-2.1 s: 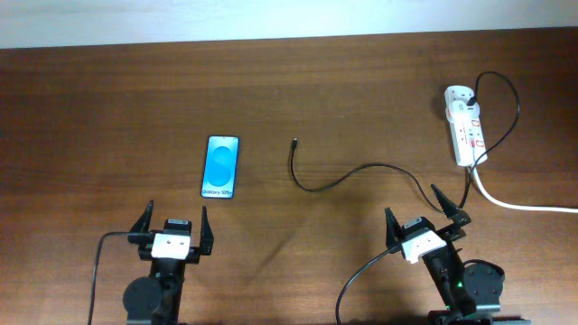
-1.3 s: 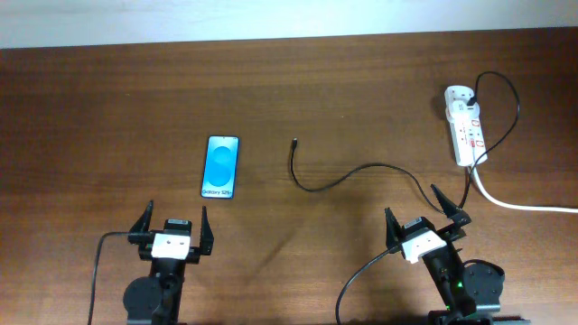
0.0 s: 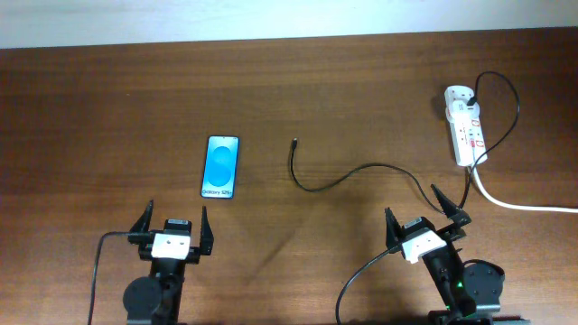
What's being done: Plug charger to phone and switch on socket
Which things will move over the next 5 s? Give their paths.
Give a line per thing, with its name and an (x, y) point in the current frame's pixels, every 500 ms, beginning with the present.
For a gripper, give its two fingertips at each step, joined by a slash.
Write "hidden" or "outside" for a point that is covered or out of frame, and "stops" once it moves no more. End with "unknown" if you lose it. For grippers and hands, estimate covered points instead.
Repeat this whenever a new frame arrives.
robot's left gripper: (153, 204)/(202, 208) (153, 204)/(202, 208) (153, 204)/(202, 208) (153, 204)/(202, 208) (152, 198)/(201, 201) (156, 127)/(204, 136) (192, 146)/(232, 144) (193, 156)/(234, 148) (201, 156)/(240, 157) (203, 161)/(242, 161) (203, 162)/(241, 162)

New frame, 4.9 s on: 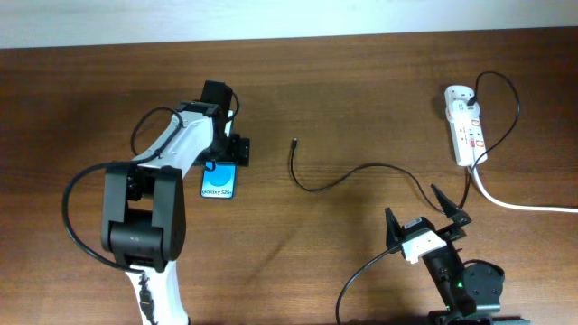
blue-screen Galaxy phone: (219, 167) (221, 167) (223, 159) (237, 145) (263, 137) (283, 131) (269, 136) (254, 143) (258, 142) (273, 146) (286, 149)
robot's left gripper: (203, 162)/(241, 162) (207, 163)/(240, 163) (208, 155)/(238, 155) (221, 147)/(248, 133) (256, 152)/(270, 124) (282, 144)/(289, 111) (265, 151)/(273, 120) (242, 155)/(252, 127) (249, 154)/(260, 125) (261, 157)/(272, 129) (280, 161)/(292, 132)
robot's right gripper: (389, 210)/(431, 187) (389, 210)/(431, 187) (389, 210)/(431, 187) (389, 210)/(431, 187) (389, 210)/(431, 187) (389, 210)/(431, 187) (389, 210)/(431, 187) (367, 216)/(404, 185) (340, 147)/(345, 135) (304, 138)/(326, 148) (290, 150)/(304, 154)

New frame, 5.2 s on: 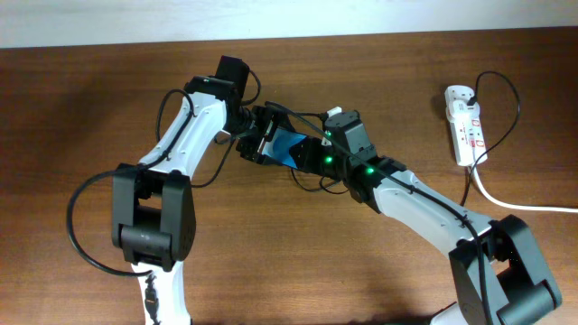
blue-screen Galaxy phone: (289, 149) (294, 147) (322, 125) (345, 89) (332, 80) (326, 77) (305, 71) (253, 65) (209, 64) (191, 63) (197, 65)
robot's left gripper: (281, 161)/(293, 132) (281, 160)/(293, 131) (284, 139)/(300, 101) (311, 89)/(319, 57) (313, 77)/(316, 55) (316, 70)/(317, 59) (325, 63)/(325, 61) (247, 58)/(247, 57) (221, 53)/(221, 52) (193, 51)/(193, 51) (193, 53)/(193, 52)
robot's right gripper: (292, 150)/(302, 153) (295, 149)/(296, 149) (312, 137)/(312, 137) (353, 77)/(353, 78) (324, 85)/(324, 86) (313, 85)/(313, 86) (318, 81)/(318, 85) (343, 125)/(372, 141) (282, 129)/(300, 130) (289, 144)/(299, 145) (296, 147)/(297, 147)

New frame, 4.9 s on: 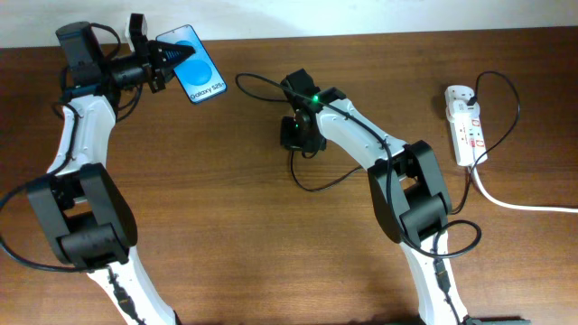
blue-screen Galaxy phone: (191, 64) (213, 68) (237, 73) (263, 78) (280, 81) (283, 82) (286, 82) (287, 80) (287, 79) (289, 81) (292, 81)
black charger cable: (412, 175) (405, 171) (402, 168) (401, 164) (401, 162) stops
robot's left gripper: (193, 52)/(193, 52) (195, 56)/(195, 55) (251, 60)/(251, 59) (275, 64)/(275, 63) (286, 67)/(286, 67) (289, 68)/(289, 67) (292, 68)/(292, 68) (292, 68)/(292, 68) (294, 66)/(294, 65) (295, 67)/(295, 66) (299, 69)/(299, 68)
robot's right gripper: (291, 145)/(299, 146) (270, 129)/(270, 129) (322, 143)/(323, 143) (286, 153)/(286, 153) (281, 142)/(281, 142) (287, 138)/(287, 138) (287, 140)/(287, 140) (287, 138)/(287, 138) (297, 134)/(297, 134) stops

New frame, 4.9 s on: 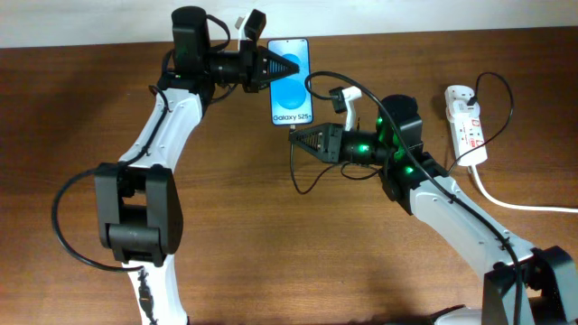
blue-screen Galaxy phone: (290, 81) (298, 82) (301, 80) (284, 79) (246, 69) (219, 63) (213, 61) (213, 62) (220, 63) (259, 71) (280, 73)
black charger cable: (405, 160) (408, 160) (410, 160) (410, 162) (416, 170) (419, 174) (417, 174) (415, 174) (413, 173) (396, 162) (400, 157)
robot's left gripper: (298, 69)/(298, 68) (305, 69)/(305, 69) (307, 67)/(307, 66) (289, 65)/(289, 64) (259, 57)/(259, 57) (217, 48)/(217, 48) (217, 48)/(217, 48) (217, 49)/(217, 48) (220, 50)/(220, 49) (269, 56)/(269, 56) (292, 60)/(292, 59)
robot's right gripper: (293, 137)/(293, 137) (303, 137)/(303, 137) (308, 134)/(308, 134) (305, 141)/(305, 141) (305, 172)/(309, 172) (316, 176)/(321, 177) (310, 172)/(333, 176) (298, 178)/(313, 178) (297, 183)/(297, 183) (278, 158)/(278, 158) (289, 146)/(289, 146)

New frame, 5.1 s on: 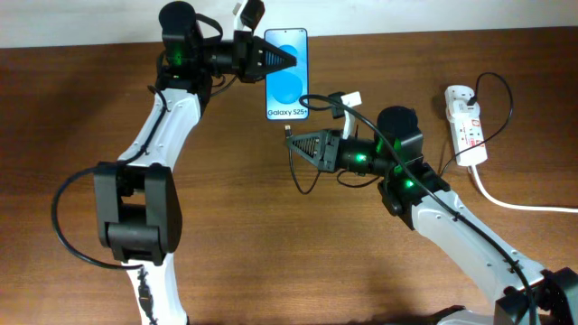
blue-screen Galaxy phone: (286, 74) (290, 74) (292, 72) (292, 71) (295, 74) (297, 68) (295, 68) (297, 67) (299, 73) (296, 95) (293, 114)
robot's left gripper: (294, 60)/(294, 60) (298, 60)/(298, 60) (299, 57)/(299, 57) (299, 56)/(299, 56) (303, 60)/(303, 59) (305, 55)/(305, 54) (303, 55)/(303, 54) (305, 54)/(305, 53) (311, 51)/(311, 50) (304, 76)/(304, 76) (291, 122)/(291, 122)
robot's right gripper: (289, 143)/(289, 143) (291, 138)/(291, 138) (301, 129)/(301, 129) (297, 139)/(297, 139) (297, 137)/(297, 137) (297, 132)/(297, 132) (300, 130)/(300, 130) (303, 127)/(303, 127) (310, 124)/(310, 124) (312, 122)/(324, 127) (315, 138)/(334, 148)

